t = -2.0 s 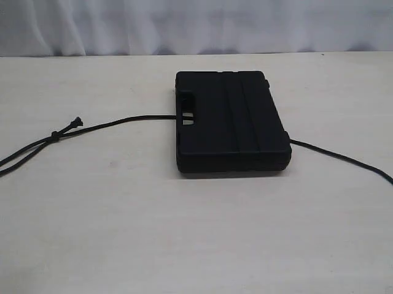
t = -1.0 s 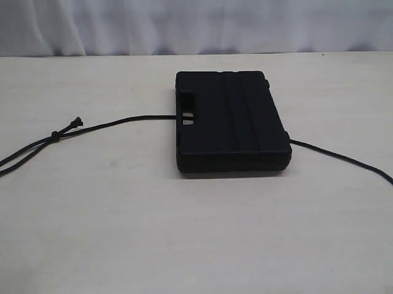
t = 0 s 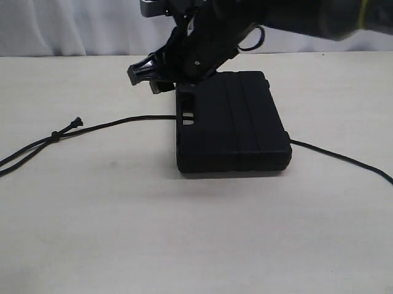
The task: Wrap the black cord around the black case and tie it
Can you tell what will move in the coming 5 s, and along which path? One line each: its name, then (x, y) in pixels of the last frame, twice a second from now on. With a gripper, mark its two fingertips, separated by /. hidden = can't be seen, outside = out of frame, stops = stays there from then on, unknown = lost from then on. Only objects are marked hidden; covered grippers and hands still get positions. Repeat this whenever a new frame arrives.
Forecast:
black plastic case: (230, 121) (230, 121) (230, 121) (230, 121) (232, 121) (235, 117) (242, 109) (261, 107) (282, 113) (281, 128) (281, 128)
black cord with a loop: (183, 118) (183, 118) (183, 118) (183, 118) (183, 119) (183, 119) (182, 122) (191, 126) (221, 126) (238, 126) (238, 126)
robot's right gripper: (151, 88)/(180, 81) (151, 111)/(176, 104) (156, 114)/(179, 106) (162, 118)/(185, 110) (170, 123)/(183, 118) (177, 122)/(185, 119) (187, 88)/(197, 85) (219, 63)/(231, 59) (262, 66)/(267, 65) (222, 76)/(233, 74) (207, 127)/(223, 115)

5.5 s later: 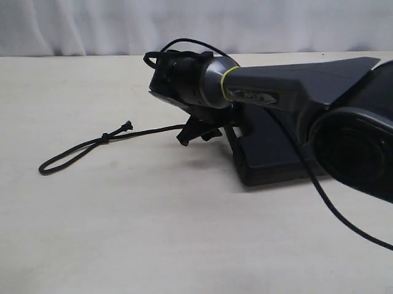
black plastic case: (281, 128) (281, 128) (281, 128) (281, 128) (281, 128) (281, 128) (280, 126) (268, 114) (276, 106) (300, 102) (316, 100)
black cord with a loop: (238, 126) (238, 126) (238, 126) (238, 126) (238, 126) (238, 126) (235, 126) (212, 126) (201, 128) (201, 132) (201, 134)
robot's right gripper: (217, 132)/(237, 115) (218, 135)/(236, 116) (219, 137)/(232, 119) (220, 135)/(231, 118) (222, 135)/(234, 119) (222, 135)/(234, 119) (225, 134)/(233, 121) (219, 97)/(229, 86) (248, 70)/(262, 62) (280, 59)/(294, 56) (318, 63)/(332, 59)

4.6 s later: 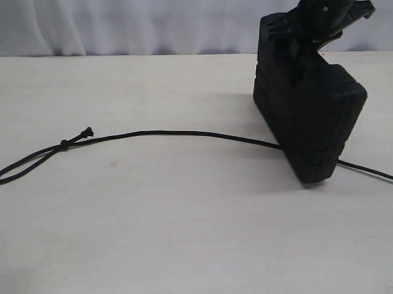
black plastic case: (306, 100) (319, 99) (315, 99) (311, 100) (310, 100) (298, 101) (295, 110) (298, 127) (274, 115) (273, 106) (254, 113)
black cord with a loop: (201, 134) (201, 134) (201, 134) (201, 135) (201, 135) (190, 137) (187, 138) (187, 138) (177, 135) stops
robot's right gripper: (294, 59)/(309, 55) (313, 64)/(327, 60) (306, 65)/(319, 62) (295, 70)/(311, 66) (295, 68)/(307, 65) (285, 64)/(297, 63) (289, 51)/(302, 52) (288, 80)/(304, 80) (270, 66)/(285, 68) (269, 63)/(284, 64) (237, 68)/(251, 69)

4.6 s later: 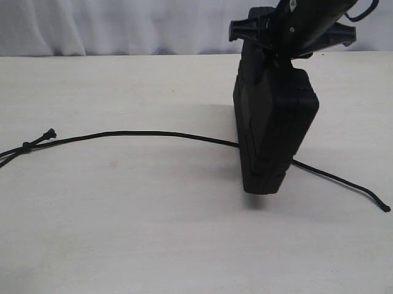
black plastic case: (273, 104) (249, 115) (246, 111) (248, 112) (250, 115) (249, 115) (249, 115) (246, 115) (248, 115) (250, 115) (251, 115)
robot's right gripper: (264, 55)/(278, 56) (235, 71)/(249, 72) (234, 60)/(248, 61) (240, 68)/(254, 69) (239, 70)/(253, 70) (236, 71)/(255, 70) (235, 73)/(255, 72) (230, 75)/(256, 74) (238, 74)/(252, 74) (237, 76)/(250, 75) (235, 77)/(249, 75)

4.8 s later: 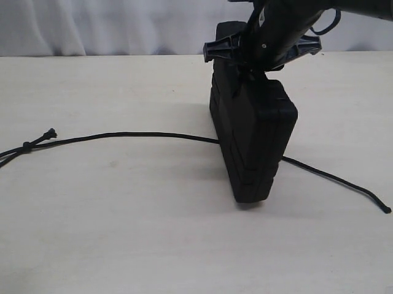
black cord with a loop: (178, 136) (178, 136) (178, 136) (178, 136) (178, 136) (178, 136) (179, 139) (191, 132) (198, 133) stops
robot's left gripper: outside outside outside outside outside (7, 130)/(33, 144) (16, 143)/(24, 151) (82, 170)/(86, 169) (126, 171)/(144, 170) (121, 160)/(112, 180) (127, 157)/(107, 175)

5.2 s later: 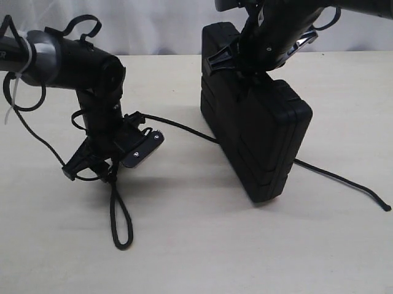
black plastic case: (252, 115) (252, 115) (253, 115) (252, 115) (250, 116) (244, 116) stops
black cord with a loop: (199, 134) (209, 139) (216, 141) (216, 140) (216, 140) (216, 140) (217, 139) (217, 138) (218, 137) (218, 137) (220, 134)
robot's left gripper: (123, 163)/(103, 180) (122, 169)/(118, 173) (149, 145)/(149, 150) (153, 132)/(153, 137) (154, 133)/(155, 138) (154, 133)/(155, 138) (156, 129)/(156, 134) (159, 114)/(160, 119) (160, 114)/(161, 119) (161, 113)/(162, 118) (165, 95)/(167, 100)
robot's right gripper: (239, 79)/(252, 75) (239, 79)/(252, 75) (239, 79)/(252, 75) (241, 81)/(258, 74) (228, 87)/(255, 76) (223, 92)/(249, 80) (219, 95)/(245, 83) (221, 95)/(248, 83) (219, 86)/(246, 74) (225, 83)/(243, 74) (226, 83)/(243, 75)

